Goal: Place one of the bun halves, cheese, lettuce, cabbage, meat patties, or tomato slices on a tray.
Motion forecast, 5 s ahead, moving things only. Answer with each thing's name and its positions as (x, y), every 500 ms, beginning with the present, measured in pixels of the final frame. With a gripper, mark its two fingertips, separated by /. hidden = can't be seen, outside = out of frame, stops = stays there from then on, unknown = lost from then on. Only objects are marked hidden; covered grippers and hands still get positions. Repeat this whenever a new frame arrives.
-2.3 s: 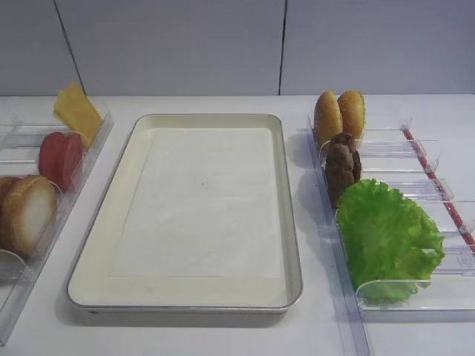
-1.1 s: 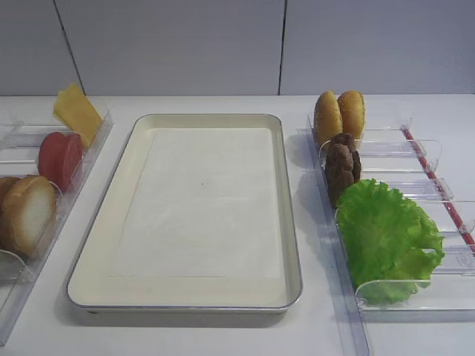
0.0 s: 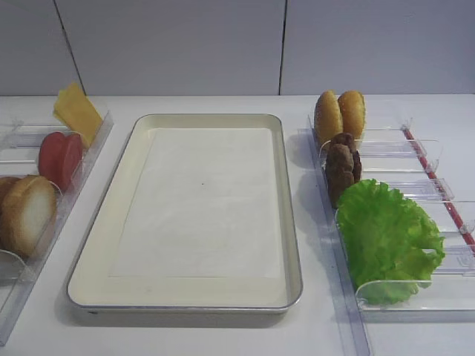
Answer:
toasted bun half with pale cut face: (28, 216) (28, 216) (28, 216) (28, 216) (28, 216) (27, 216) (23, 204) (19, 164) (75, 158) (155, 170) (193, 197)
robot's left gripper: outside outside outside/(14, 187) (0, 193)/(31, 191) (12, 199)/(39, 196) (9, 205)/(27, 204) (4, 204)/(15, 203) (1, 157)/(12, 157) (42, 135)/(52, 131) (138, 151)/(145, 145) (178, 203)/(184, 198)

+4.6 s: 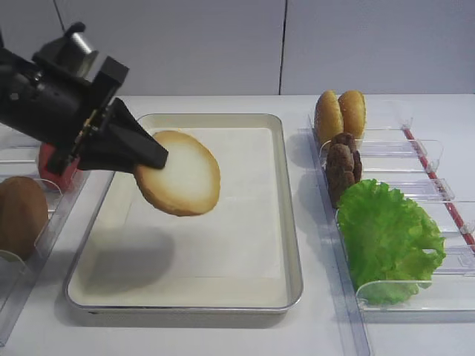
toasted bun half with pale cut face: (177, 174) (199, 206) (200, 213) (199, 213) (197, 214) (192, 227) stops
robot's left gripper: (156, 166)/(162, 160) (181, 204)/(187, 199) (185, 210)/(191, 205) (185, 209)/(191, 204) (178, 213)/(191, 202) (136, 201)/(163, 189) (85, 166)/(120, 163) outside outside outside outside

